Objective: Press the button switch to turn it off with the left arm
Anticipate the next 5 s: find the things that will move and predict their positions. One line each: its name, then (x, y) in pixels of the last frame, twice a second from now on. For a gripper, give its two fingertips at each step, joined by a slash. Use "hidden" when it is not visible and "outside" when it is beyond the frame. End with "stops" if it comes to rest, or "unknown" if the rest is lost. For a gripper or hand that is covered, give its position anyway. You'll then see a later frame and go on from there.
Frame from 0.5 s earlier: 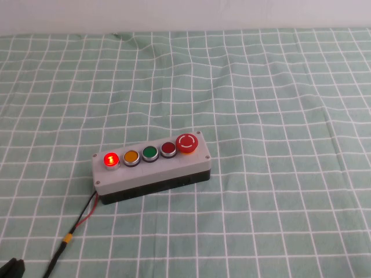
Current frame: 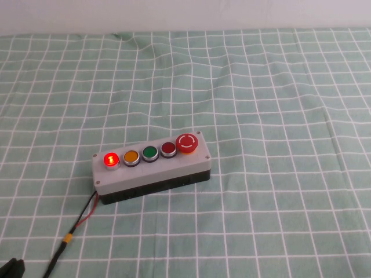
robot's left gripper: (19, 270)/(19, 270) (19, 269)/(19, 269) (10, 249)/(10, 249) outside outside outside outside (47, 78)/(47, 78) (113, 143)/(113, 143) (117, 156)/(117, 156) (113, 121)/(113, 121)

